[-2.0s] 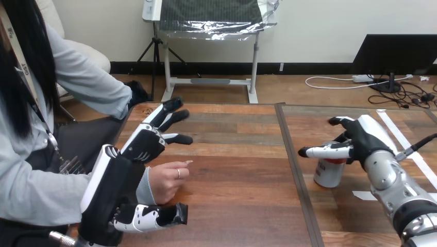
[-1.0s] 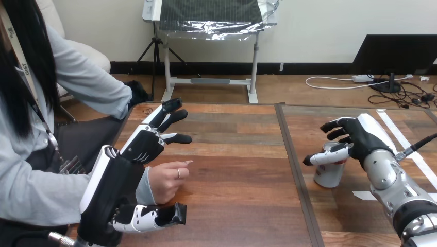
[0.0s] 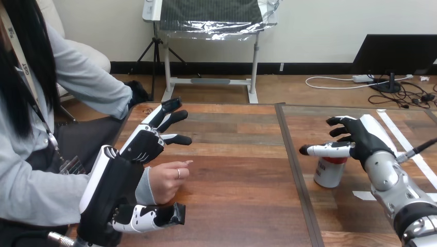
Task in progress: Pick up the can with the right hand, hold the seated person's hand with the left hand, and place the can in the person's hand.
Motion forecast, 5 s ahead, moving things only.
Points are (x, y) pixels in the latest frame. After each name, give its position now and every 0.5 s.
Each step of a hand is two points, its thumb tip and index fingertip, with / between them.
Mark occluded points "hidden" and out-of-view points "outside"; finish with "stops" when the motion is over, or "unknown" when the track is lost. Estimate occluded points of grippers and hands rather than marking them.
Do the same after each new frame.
left robot hand: (184, 214)/(181, 102) (184, 214)/(181, 102) (183, 213)/(179, 100) (179, 213)/(173, 96) (180, 214)/(174, 96) (181, 213)/(176, 97) stops
right robot hand: (300, 150)/(326, 121) (300, 147)/(332, 123) (305, 150)/(339, 128) (307, 156)/(342, 134) (307, 155)/(343, 134) (311, 155)/(348, 134) (311, 159)/(344, 137) (311, 163)/(341, 139) (311, 165)/(339, 141) (314, 164)/(341, 143) (315, 163)/(343, 145)

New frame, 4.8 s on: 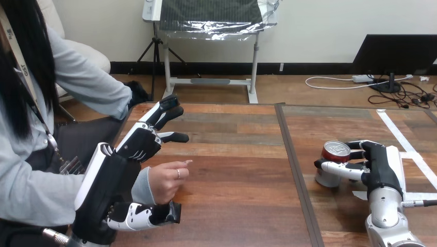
red and silver drink can: (333, 164) (332, 164) (331, 163) (330, 161) (327, 153) (324, 145) (321, 137) (318, 130) (312, 122) (305, 122) (298, 126)
left robot hand: (180, 213)/(177, 98) (180, 213)/(177, 98) (181, 213)/(178, 99) (183, 214)/(181, 101) (184, 213)/(182, 103) (188, 211)/(184, 107) (195, 207)/(184, 111) (199, 204)/(183, 116) (182, 206)/(174, 122) (161, 197)/(163, 119) (152, 186)/(163, 113)
right robot hand: (315, 163)/(343, 145) (315, 163)/(343, 145) (314, 163)/(342, 145) (313, 160)/(341, 142) (310, 154)/(339, 134) (307, 147)/(336, 125) (304, 140)/(332, 118) (301, 134)/(329, 110) (295, 127)/(321, 101) (288, 128)/(314, 100) (282, 132)/(307, 104)

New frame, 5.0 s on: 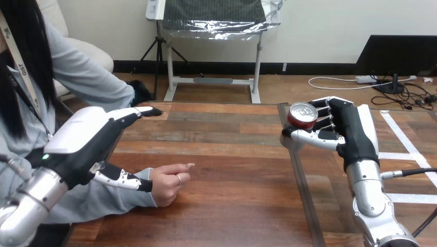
left robot hand: (152, 186)/(163, 113) (153, 189)/(169, 120) (150, 194)/(169, 128) (145, 207)/(165, 143) (143, 223)/(160, 163) (139, 230)/(153, 171) (141, 227)/(152, 170) (141, 221)/(150, 168) (143, 215)/(150, 166) stops
human hand: (194, 165)/(189, 177) (195, 166)/(190, 178) (196, 168)/(190, 179) (199, 172)/(192, 182) (201, 175)/(194, 185) (203, 182)/(195, 190) (206, 182)/(197, 190) (209, 182)/(200, 190) (212, 182)/(203, 191) (215, 182)/(206, 191) (216, 181)/(209, 193)

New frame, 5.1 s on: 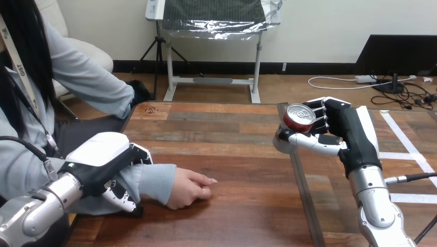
red and silver drink can: (294, 128) (292, 130) (287, 137) (283, 145) (282, 147) (279, 148) (272, 150) stops
left robot hand: (141, 213)/(152, 167) (143, 213)/(153, 168) (145, 212)/(155, 167) (146, 210)/(156, 167) (148, 208)/(158, 167) (154, 204)/(162, 165) (165, 197)/(174, 162) (170, 193)/(179, 160) (170, 194)/(179, 161) (167, 202)/(177, 167) (167, 206)/(179, 166)
right robot hand: (279, 135)/(302, 104) (277, 137)/(300, 106) (273, 143)/(296, 113) (269, 152)/(290, 122) (268, 154)/(288, 124) (264, 156)/(285, 125) (258, 158)/(278, 126) (255, 158)/(275, 126) stops

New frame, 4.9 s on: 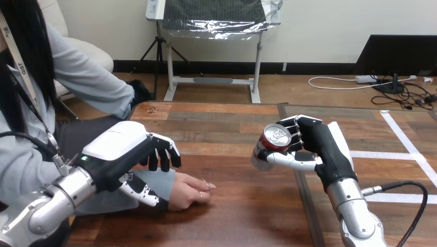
left robot hand: (167, 206)/(178, 167) (166, 205)/(180, 162) (162, 209)/(178, 158) (155, 213)/(171, 160) (149, 217)/(164, 165) (146, 217)/(159, 170) (146, 215)/(155, 169) (147, 214)/(153, 170) (148, 213)/(151, 170) stops
human hand: (214, 186)/(208, 197) (214, 185)/(208, 197) (216, 189)/(208, 199) (217, 193)/(209, 202) (217, 195)/(210, 203) (216, 194)/(207, 202) (215, 191)/(207, 200) (214, 189)/(207, 198) (213, 187)/(206, 197) (211, 185)/(206, 195) (211, 183)/(207, 194)

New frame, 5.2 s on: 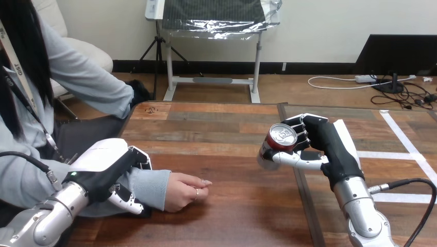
red and silver drink can: (277, 147) (276, 147) (274, 149) (270, 150) (263, 153) (256, 157) (247, 157) (240, 156) (236, 158) (235, 162) (234, 166)
left robot hand: (150, 213)/(150, 172) (151, 214)/(151, 173) (152, 215)/(154, 175) (154, 216)/(158, 177) (155, 217)/(160, 177) (157, 216)/(164, 177) (162, 215)/(168, 174) (168, 211)/(173, 169) (174, 206)/(178, 161) (180, 201)/(184, 157) (183, 201)/(186, 159)
right robot hand: (264, 155)/(281, 123) (262, 155)/(280, 123) (260, 156)/(278, 124) (257, 157)/(274, 126) (249, 160)/(266, 128) (242, 164)/(257, 132) (233, 165)/(248, 133) (226, 164)/(240, 131) (222, 166)/(236, 132) (220, 172)/(234, 137) (220, 176)/(233, 141)
human hand: (211, 183)/(207, 193) (210, 186)/(207, 196) (213, 185)/(213, 198) (214, 193)/(216, 201) (215, 198)/(218, 202) (218, 189)/(224, 205) (214, 163)/(240, 204) (213, 150)/(249, 198) (213, 136)/(256, 185) (219, 131)/(259, 185) (225, 135)/(262, 201)

